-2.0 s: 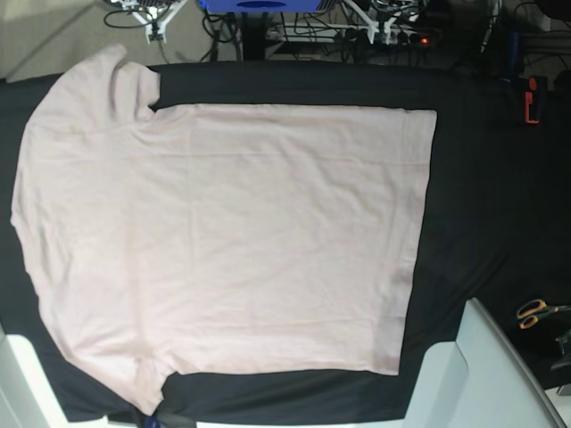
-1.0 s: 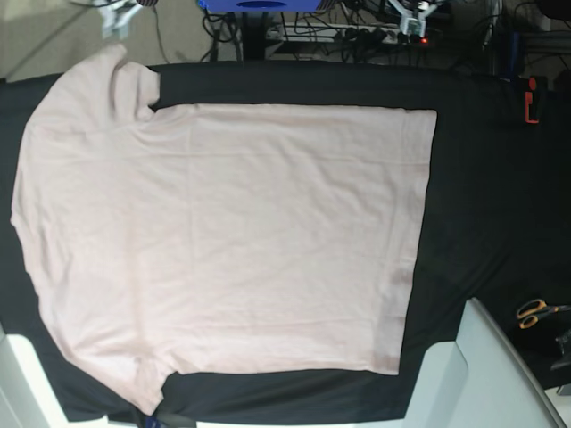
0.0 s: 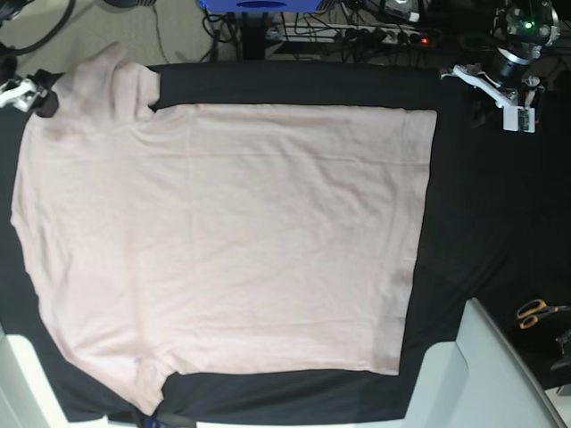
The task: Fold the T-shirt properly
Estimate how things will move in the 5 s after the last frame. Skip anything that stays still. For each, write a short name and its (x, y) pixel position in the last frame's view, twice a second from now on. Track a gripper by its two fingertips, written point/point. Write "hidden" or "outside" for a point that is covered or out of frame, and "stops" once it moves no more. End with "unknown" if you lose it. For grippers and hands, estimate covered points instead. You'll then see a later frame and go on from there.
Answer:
pale pink T-shirt: (214, 230) (214, 230) (214, 230) (214, 230) (214, 230) (214, 230) (214, 230) (214, 230) (214, 232) (214, 240) (214, 249)
robot's left gripper: (476, 123)/(475, 123) (484, 114)/(483, 114) (474, 109)/(474, 109) (468, 120)/(450, 124) (439, 108)/(421, 111) (458, 109)/(442, 115) (439, 124)/(423, 129) (434, 129)/(420, 134) (423, 128)/(423, 128) (423, 143)/(423, 143) (416, 167)/(415, 167)
robot's right gripper: (47, 119)/(25, 106) (50, 120)/(33, 104) (73, 111)/(63, 102) (73, 101)/(73, 101) (78, 104)/(77, 103) (77, 104)/(77, 104) (78, 104)/(77, 104) (78, 104)/(77, 104) (78, 104)/(77, 104) (58, 140)/(57, 140) (45, 199)/(44, 199)

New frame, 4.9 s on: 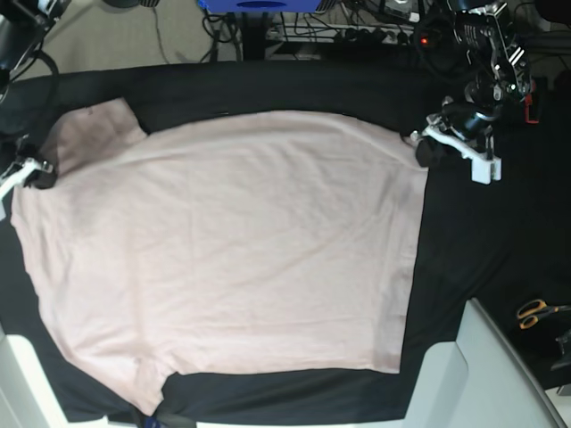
pale pink T-shirt: (214, 246) (216, 263) (216, 275) (216, 280) (217, 284) (218, 286) stops
robot's left gripper: (422, 164)/(422, 164) (414, 207)/(414, 207) (426, 236)/(425, 236) (424, 240)/(423, 240) (426, 254)/(425, 254) (428, 257)/(428, 257) (436, 278)/(435, 279) (477, 263)/(444, 270) (453, 191)/(420, 194) (437, 176)/(410, 185) (437, 199)/(410, 210)
robot's right gripper: (49, 189)/(49, 189) (55, 223)/(55, 223) (66, 249)/(66, 249) (66, 267)/(65, 267) (68, 278)/(68, 278) (65, 289)/(65, 288) (71, 303)/(57, 293) (11, 256)/(0, 233) (25, 226)/(27, 199) (26, 228)/(27, 211) (29, 219)/(30, 219)

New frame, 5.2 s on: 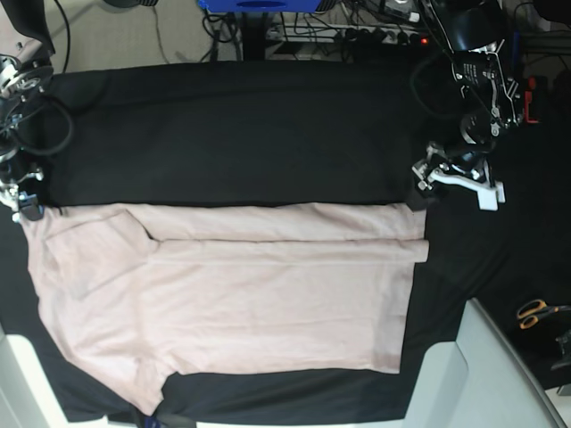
pale pink T-shirt: (219, 290) (219, 290) (219, 290) (219, 290) (219, 286) (219, 279) (223, 252) (228, 219) (231, 193) (233, 185) (234, 181)
robot's left gripper: (436, 193)/(413, 209) (418, 206)/(401, 226) (414, 212)/(397, 233) (426, 213)/(410, 234) (413, 214)/(404, 226) (408, 209)/(407, 210) (424, 178)/(423, 178) (451, 132)/(450, 132) (452, 109)/(451, 109) (451, 97)/(450, 97) (451, 84)/(444, 87)
robot's right gripper: (32, 219)/(32, 218) (33, 219)/(33, 218) (33, 219)/(33, 218) (32, 218)/(32, 218) (32, 218)/(32, 217) (27, 211)/(27, 210) (18, 192)/(18, 191) (27, 141)/(27, 140) (30, 116)/(29, 115) (30, 109)/(30, 109) (31, 112)/(27, 105)

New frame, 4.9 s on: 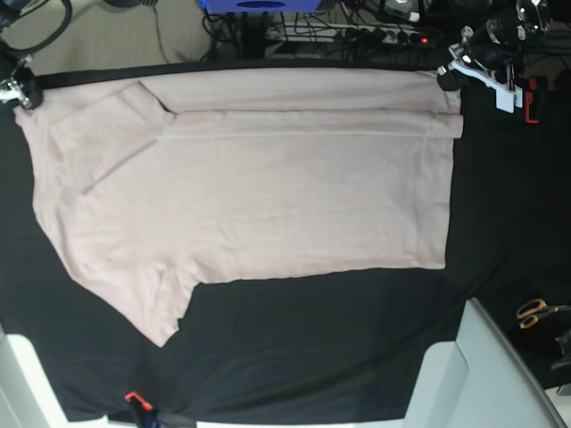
robot's left gripper: (447, 87)/(446, 88) (472, 78)/(452, 90) (536, 138)/(512, 148) (503, 186)/(471, 185) (497, 175)/(466, 175) (496, 178)/(465, 177) (495, 177)/(464, 177) (494, 176)/(463, 176) (490, 170)/(459, 171) (489, 174)/(459, 175) (491, 176)/(461, 177)
robot's right gripper: (30, 110)/(30, 108) (26, 110)/(17, 89) outside (40, 266)/(18, 254) (65, 249)/(37, 243) (51, 247)/(50, 247) (60, 243)/(59, 243) (50, 242)/(49, 242) (71, 208)/(71, 208) (74, 252)/(45, 246) (77, 243)/(55, 237)

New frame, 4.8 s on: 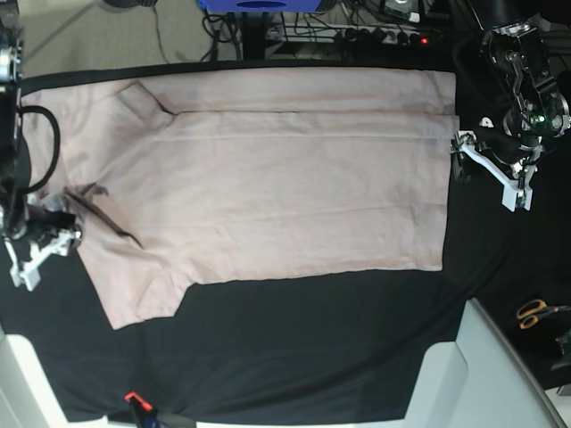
pale pink T-shirt: (232, 178) (232, 178) (232, 178) (232, 178) (232, 178) (232, 178) (232, 178) (232, 177) (232, 177) (232, 174) (232, 161)
robot's left gripper: (490, 176)/(460, 177) (491, 175)/(461, 176) (491, 179)/(461, 180) (462, 244)/(435, 251) (463, 255)/(430, 268) (438, 266)/(404, 278) (419, 267)/(417, 268) (446, 268)/(444, 269) (450, 269)/(448, 270) (462, 267)/(460, 268) (460, 230)/(458, 230)
robot's right gripper: (75, 247)/(54, 241) (77, 237)/(54, 231) (74, 242)/(73, 242) (72, 242)/(71, 241) (69, 245)/(68, 244) (68, 248)/(67, 247) (68, 248)/(67, 248) (68, 257)/(67, 257) (64, 275)/(63, 274) (73, 281)/(72, 281) (63, 254)/(62, 254)

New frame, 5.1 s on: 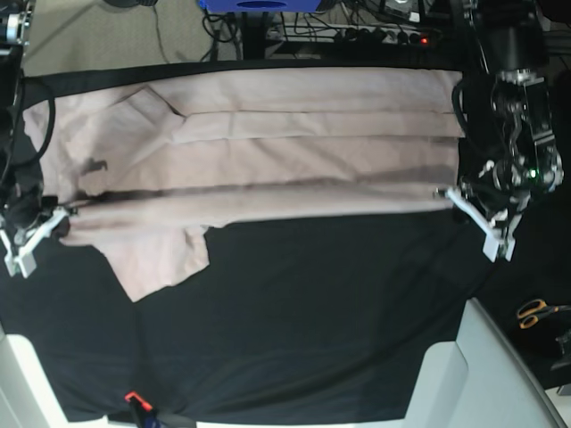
pale pink T-shirt: (232, 153) (229, 150) (228, 149) (228, 149) (227, 152) (228, 159) (228, 164) (228, 167) (228, 165) stops
robot's left gripper: (460, 219)/(458, 219) (449, 176)/(447, 176) (448, 176)/(447, 176) (449, 176)/(447, 176) (449, 179)/(447, 179) (453, 208)/(451, 208) (463, 219)/(461, 219) (465, 230)/(463, 230) (464, 226)/(462, 226) (469, 222)/(467, 222) (468, 223)/(466, 222)
robot's right gripper: (64, 240)/(63, 240) (76, 241)/(48, 239) (114, 270)/(85, 272) (137, 271)/(108, 272) (127, 272)/(127, 273) (113, 297)/(112, 297) (103, 314)/(102, 314) (103, 332)/(102, 332) (114, 322)/(113, 322) (122, 309)/(121, 309) (146, 313)/(146, 313)

